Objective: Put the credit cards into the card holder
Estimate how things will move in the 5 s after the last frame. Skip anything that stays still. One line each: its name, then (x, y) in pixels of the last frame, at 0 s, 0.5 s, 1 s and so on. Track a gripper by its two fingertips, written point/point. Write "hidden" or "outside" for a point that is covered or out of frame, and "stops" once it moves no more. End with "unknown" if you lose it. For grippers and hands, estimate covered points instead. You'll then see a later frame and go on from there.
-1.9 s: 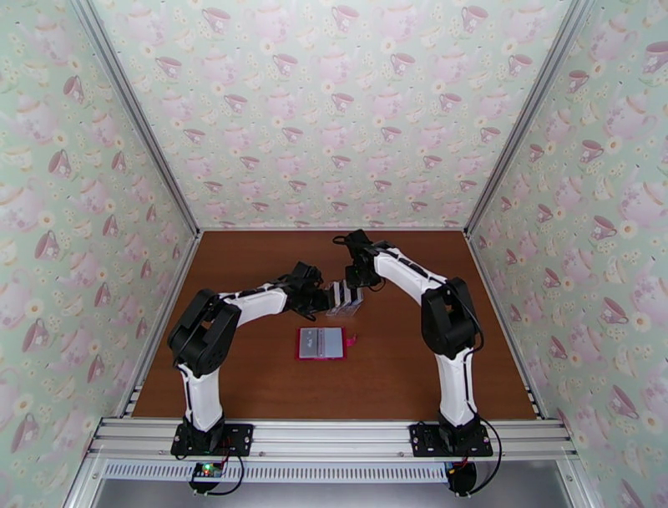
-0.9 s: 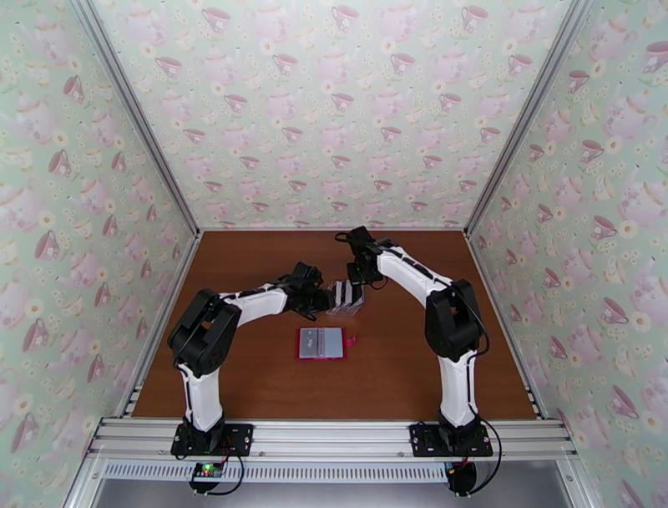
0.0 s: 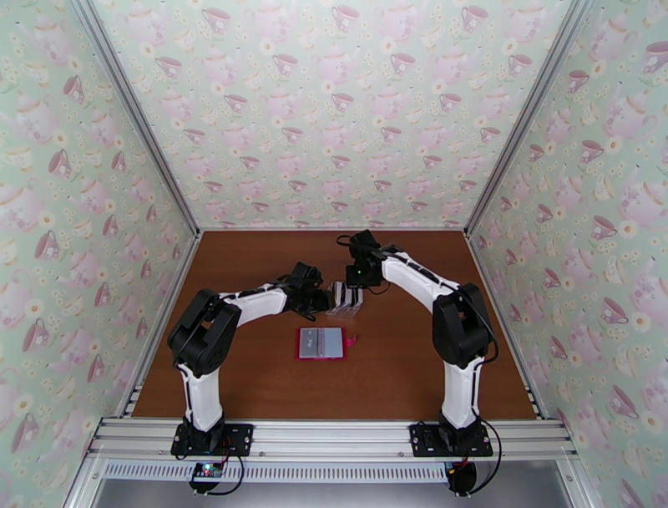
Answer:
black credit card: (354, 293) (351, 292) (350, 290) (351, 285) (356, 282) (346, 305) (336, 320) (331, 331) (326, 338) stops
left gripper: (334, 307)/(333, 292) (334, 307)/(333, 292) (334, 307)/(333, 292) (334, 306)/(333, 291) (331, 305)/(331, 289) (318, 318)/(318, 302) (308, 345)/(308, 330) (305, 351)/(305, 336) stops
right gripper: (349, 287)/(355, 288) (348, 293)/(353, 294) (348, 294)/(352, 295) (350, 289)/(354, 290) (357, 281)/(360, 285) (352, 303)/(352, 308) (342, 318)/(342, 323) (337, 329)/(337, 334) (332, 336)/(332, 341) stops

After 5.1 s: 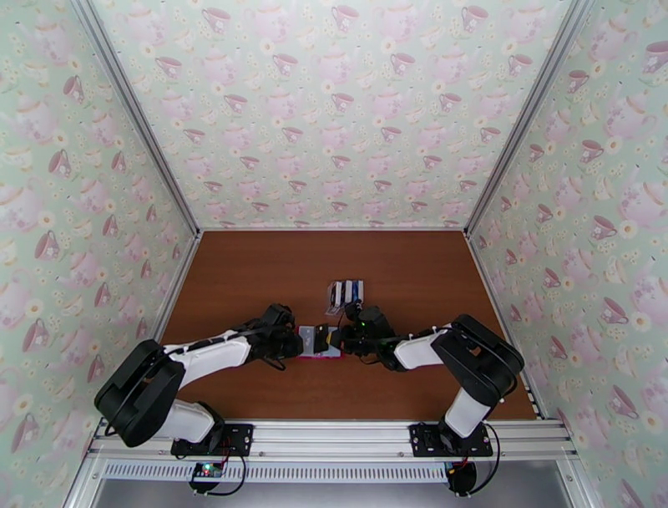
right gripper: (328, 337)/(328, 342) (327, 339)/(327, 344) (325, 338)/(325, 343) (321, 337)/(321, 343) (318, 336)/(318, 344) (315, 336)/(315, 345) (313, 336)/(313, 346) (312, 336)/(312, 347) (317, 332)/(317, 343) (328, 324)/(329, 333) (330, 318)/(331, 328)

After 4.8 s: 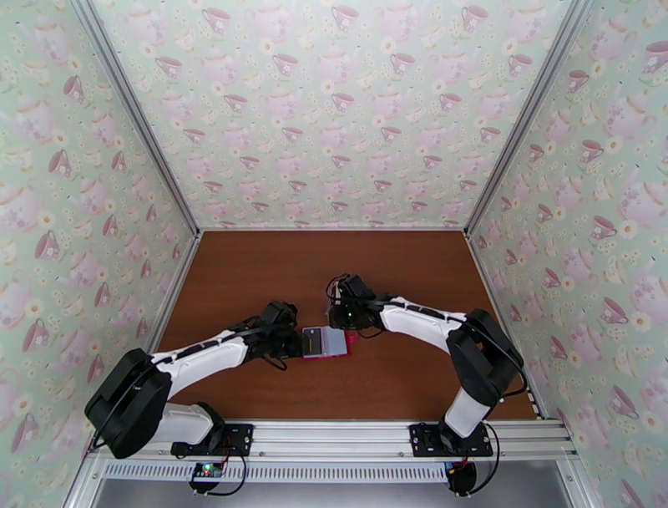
left gripper: (309, 352)/(309, 337) (313, 359)/(312, 343) stops
right gripper: (331, 316)/(332, 326) (329, 322)/(330, 331) (329, 324)/(330, 334) (327, 327)/(328, 336) (323, 330)/(324, 340) (320, 333)/(321, 343) (317, 334)/(318, 344) (314, 333)/(315, 343) (312, 331)/(313, 341) (314, 323)/(315, 334) (316, 321)/(316, 333)

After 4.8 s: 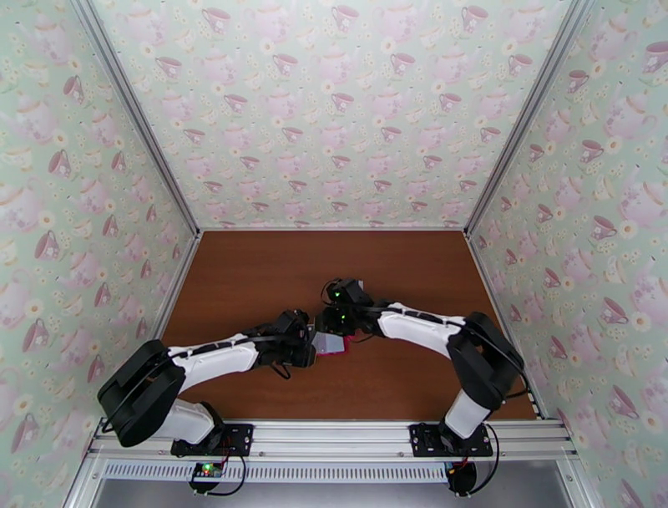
left gripper: (313, 364)/(315, 349) (311, 358)/(312, 343) (309, 352)/(310, 337) (306, 349)/(306, 334) (308, 337)/(308, 320) (321, 313)/(321, 296) (333, 305)/(333, 289) stops
right gripper: (315, 319)/(315, 330) (316, 325)/(316, 336) (317, 331)/(318, 342) (315, 337)/(316, 348) (313, 325)/(314, 337) (335, 289)/(336, 303) (347, 284)/(349, 295) (349, 286)/(352, 296) stops

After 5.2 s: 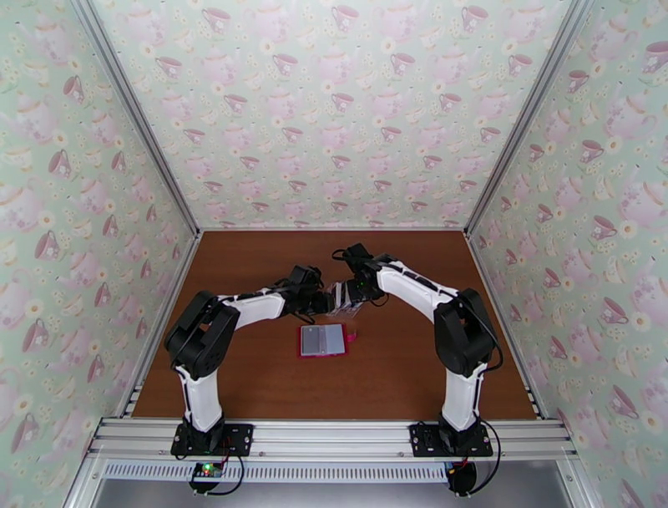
blue credit card: (354, 294) (353, 294) (352, 294) (350, 294) (349, 294) (347, 292) (347, 290) (348, 286) (355, 279) (356, 295) (348, 308)
left gripper: (333, 309)/(332, 294) (334, 309)/(333, 294) (334, 309)/(333, 294) (334, 309)/(333, 294) (334, 309)/(333, 294) (334, 309)/(333, 294) (334, 309)/(333, 294) (334, 309)/(333, 293) (332, 308)/(330, 292) (321, 311)/(320, 295) (316, 324)/(316, 309)
right gripper: (349, 291)/(355, 297) (350, 288)/(356, 295) (350, 288)/(355, 294) (347, 290)/(352, 295) (345, 293)/(350, 297) (344, 292)/(348, 295) (344, 290)/(348, 292) (347, 286)/(351, 288) (356, 278)/(359, 282) (359, 292)/(360, 297) (353, 305)/(354, 310)

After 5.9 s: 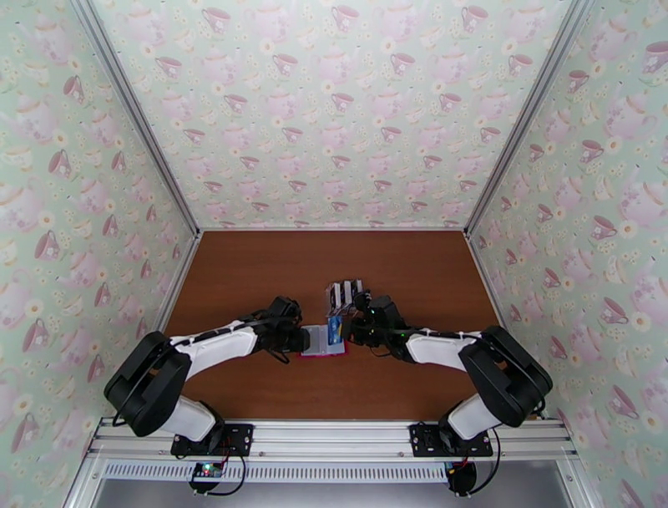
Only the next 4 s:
blue credit card: (335, 330) (333, 331) (330, 334) (328, 336) (327, 336) stops
right gripper: (342, 327)/(342, 332) (339, 329)/(339, 334) (336, 332)/(336, 338) (334, 333)/(334, 339) (333, 334)/(333, 339) stops

